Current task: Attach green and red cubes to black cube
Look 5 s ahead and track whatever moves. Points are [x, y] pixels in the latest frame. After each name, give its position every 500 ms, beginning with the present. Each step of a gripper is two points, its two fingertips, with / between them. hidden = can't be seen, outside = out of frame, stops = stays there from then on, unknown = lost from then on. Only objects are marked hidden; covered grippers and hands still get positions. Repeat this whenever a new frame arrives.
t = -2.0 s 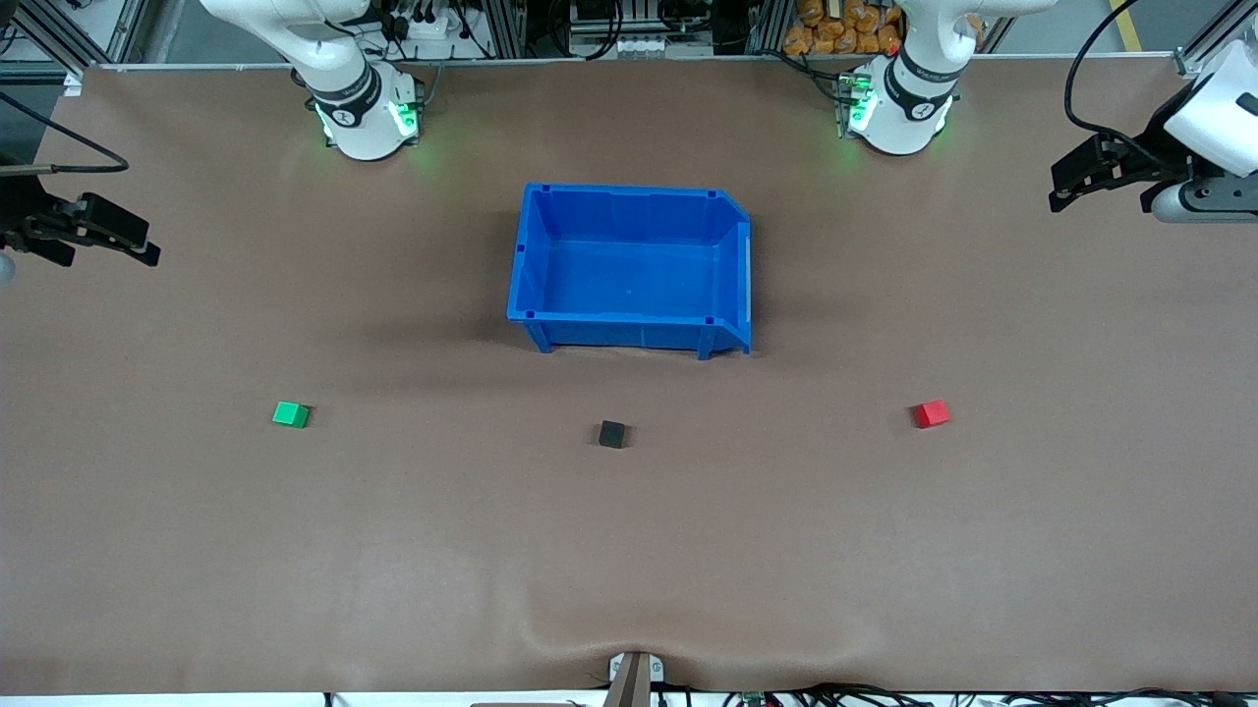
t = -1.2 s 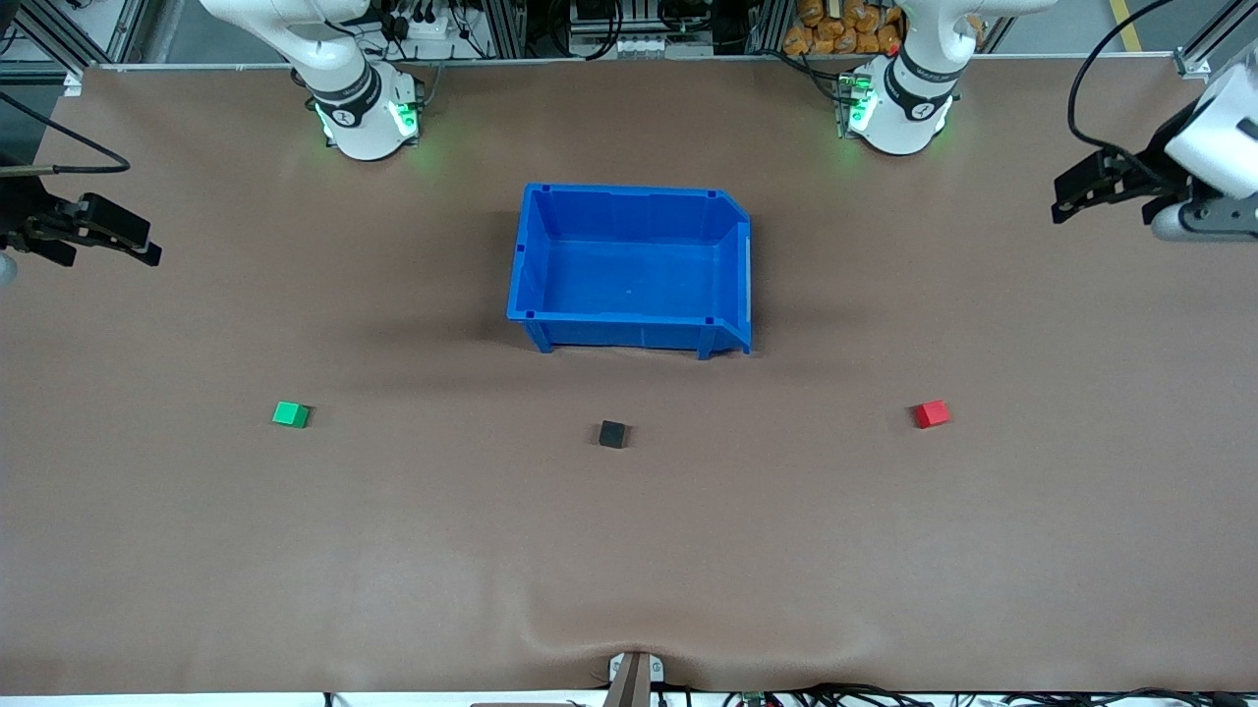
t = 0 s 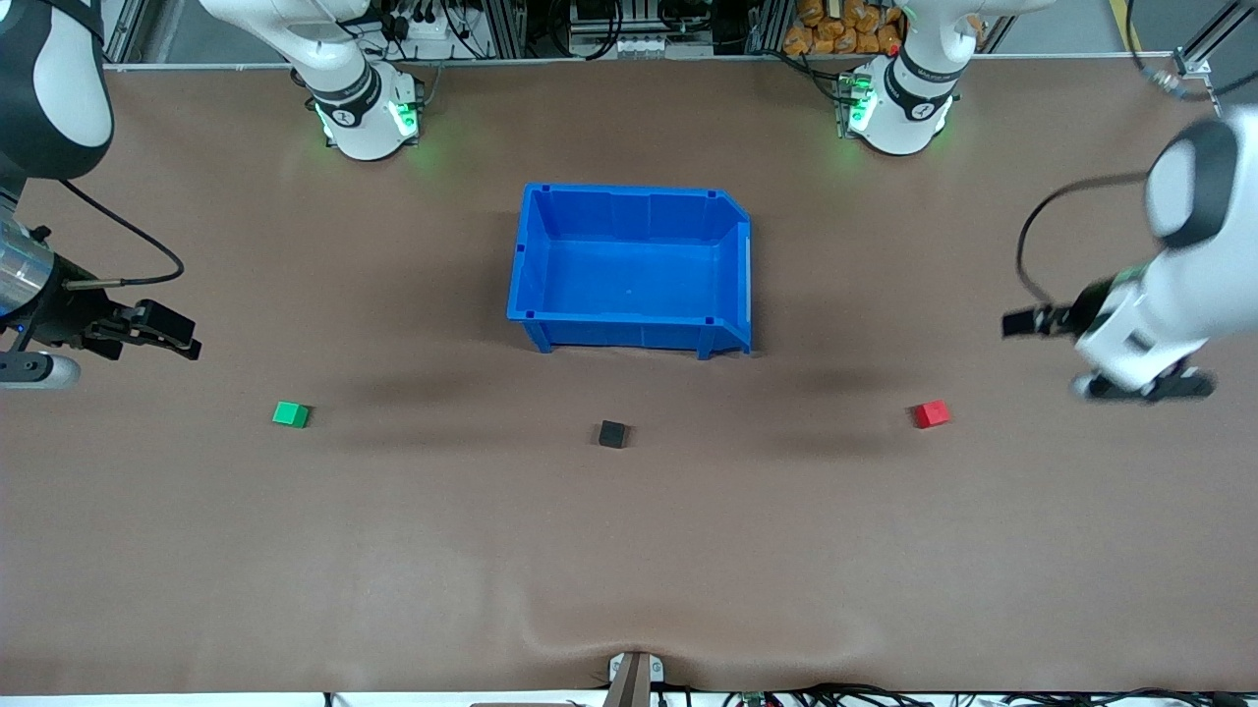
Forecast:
robot's left gripper: [1013, 335]/[1083, 331] [968, 395]/[1029, 393] [962, 413]/[1022, 409] [962, 424]/[1019, 416] [940, 423]/[995, 414] [927, 420]/[977, 408] [925, 423]/[968, 411] [923, 427]/[964, 414] [925, 428]/[961, 416] [928, 428]/[957, 418] [930, 429]/[949, 420]
robot's right gripper: [121, 353]/[194, 353] [123, 355]/[196, 355] [140, 382]/[209, 383] [173, 425]/[235, 428] [229, 435]/[287, 436] [263, 434]/[314, 436] [268, 415]/[316, 418] [267, 404]/[313, 411] [274, 406]/[310, 411] [284, 410]/[305, 412] [270, 429]/[292, 419]

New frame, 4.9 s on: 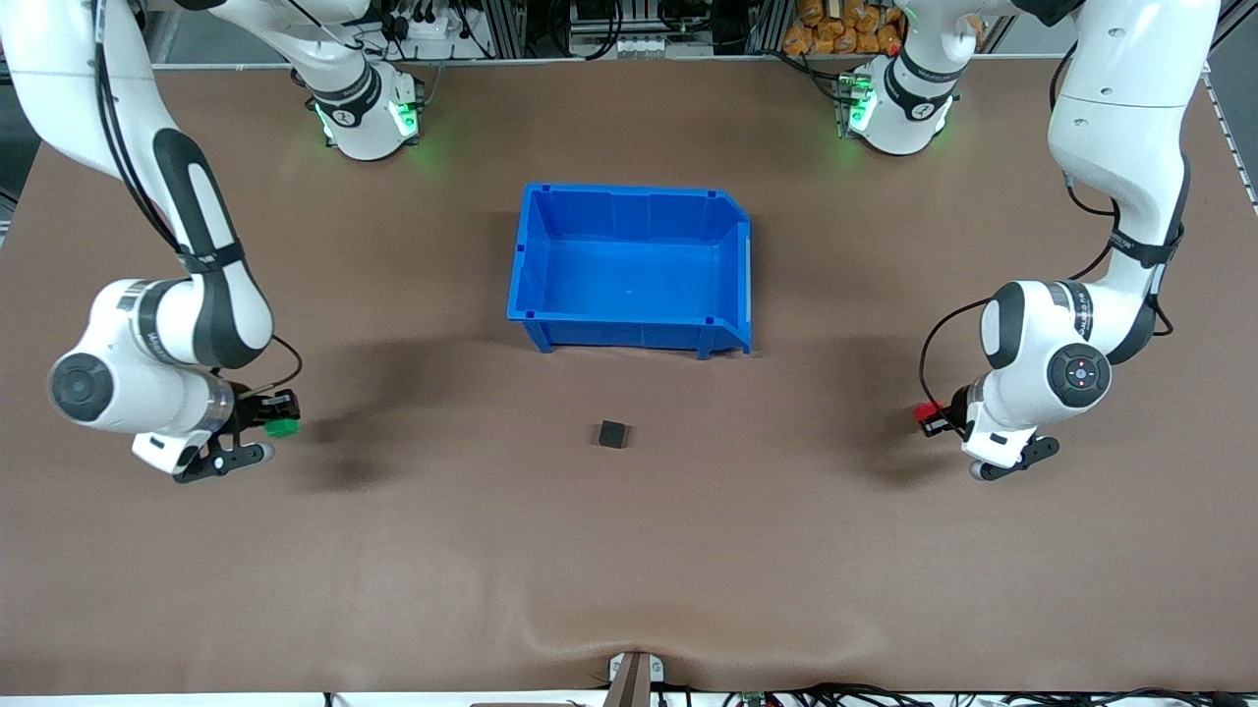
green cube: [281, 422] hidden hidden hidden hidden hidden hidden hidden hidden [590, 426] [590, 426]
red cube: [930, 414] [928, 434] [926, 448] [892, 448] [845, 443] [803, 439] [762, 434] [740, 440] [723, 438] [698, 437] [675, 443]
robot's left gripper: [931, 428]/[950, 420] [938, 444]/[955, 433] [934, 465]/[947, 449] [904, 464]/[915, 444] [850, 453]/[860, 432] [807, 443]/[816, 422] [760, 439]/[767, 417] [753, 451]/[759, 429] [733, 447]/[737, 424] [707, 445]/[711, 422] [686, 450]/[687, 428]
robot's right gripper: [271, 421]/[293, 414] [337, 447]/[353, 427] [409, 461]/[418, 439] [505, 455]/[509, 434] [541, 449]/[543, 427] [564, 440]/[566, 419] [580, 434]/[582, 413] [583, 440]/[586, 417] [574, 460]/[582, 410] [464, 476]/[488, 418] [230, 502]/[282, 449]

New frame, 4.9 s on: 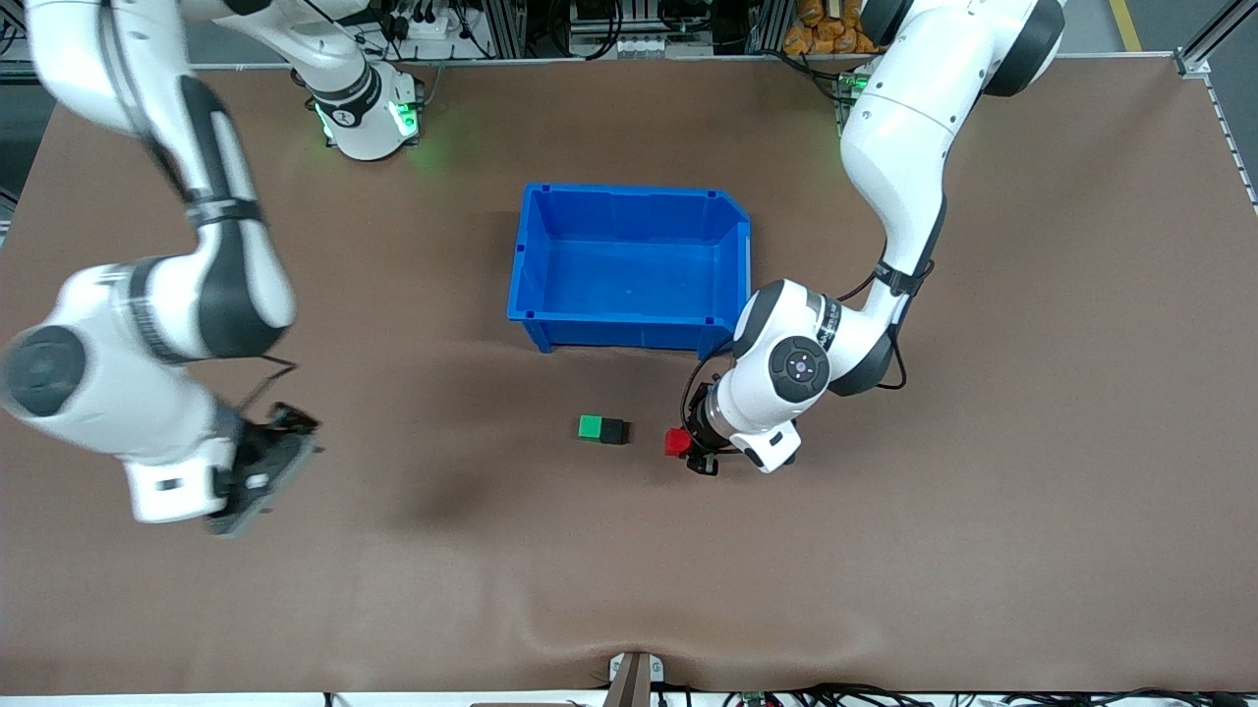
red cube: [678, 444] [659, 439] [645, 435] [639, 433] stops
robot's left gripper: [688, 449]/[689, 427] [670, 448]/[669, 426] [657, 442]/[657, 421] [650, 438]/[651, 417] [648, 436]/[648, 415] [647, 435]/[648, 414] [643, 441]/[646, 400] [666, 465]/[673, 412] [764, 469]/[789, 413] [874, 430]/[918, 380] [944, 345]/[1007, 310]
robot's right gripper: [257, 505]/[307, 450] [154, 472]/[217, 426] [146, 409]/[217, 388] [107, 387]/[180, 375] [67, 331]/[146, 322] [53, 247]/[131, 245] [65, 241]/[141, 245] [56, 260]/[132, 266] [47, 260]/[123, 270] [38, 259]/[112, 271] [35, 259]/[109, 272]

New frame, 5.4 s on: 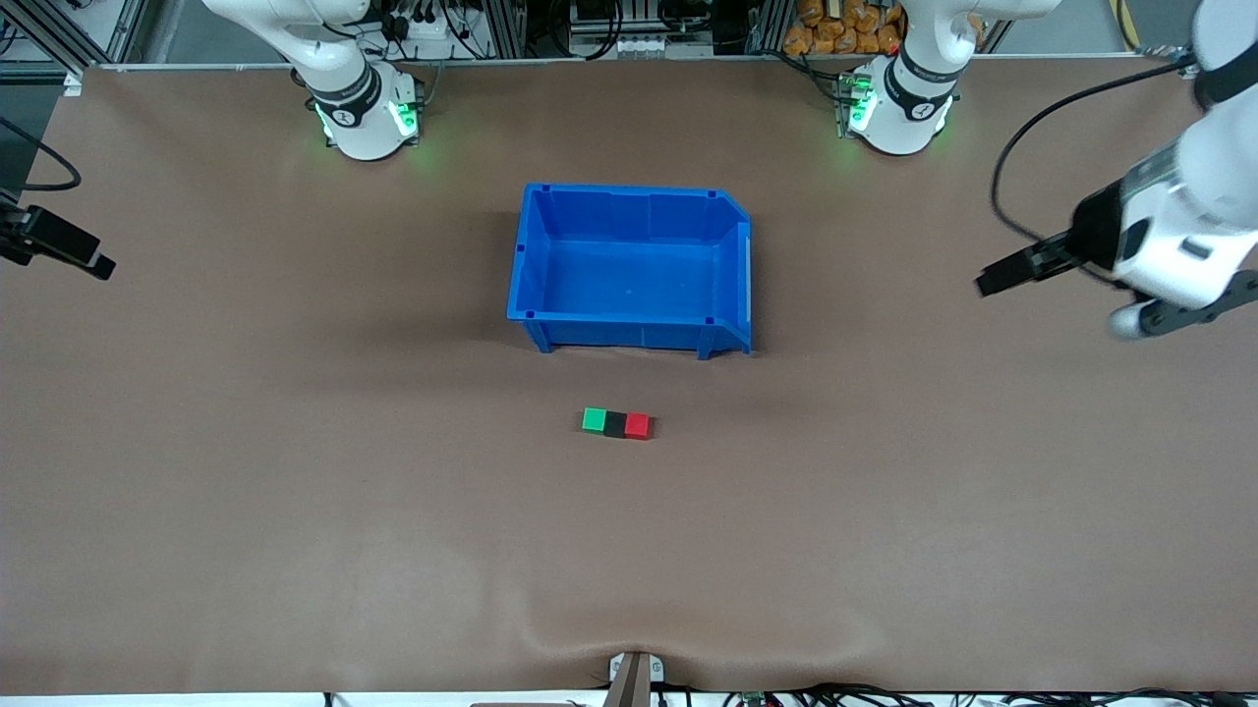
robot's left gripper: [989, 291]/[1057, 266] [1007, 221]/[1078, 204] [1007, 218]/[1085, 201] [1014, 227]/[1095, 214] [1013, 228]/[1094, 215] [1018, 229]/[1101, 216] [1035, 228]/[1121, 213] [1040, 253]/[1126, 239] [1045, 254]/[1133, 242] [1009, 261]/[1091, 253] [1044, 233]/[1128, 223]

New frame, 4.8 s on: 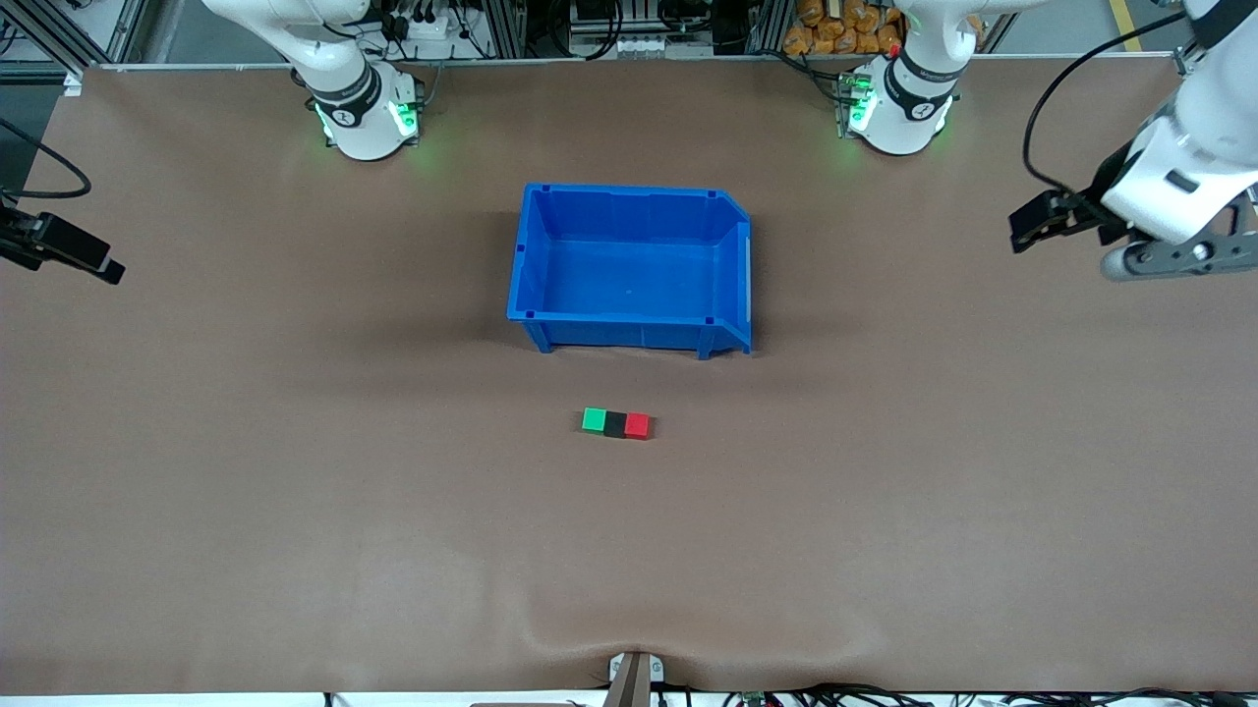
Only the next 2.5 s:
robot's left gripper: [1024, 251]/[1107, 242] [1046, 225]/[1130, 216] [1050, 223]/[1136, 220] [1064, 219]/[1153, 216] stops

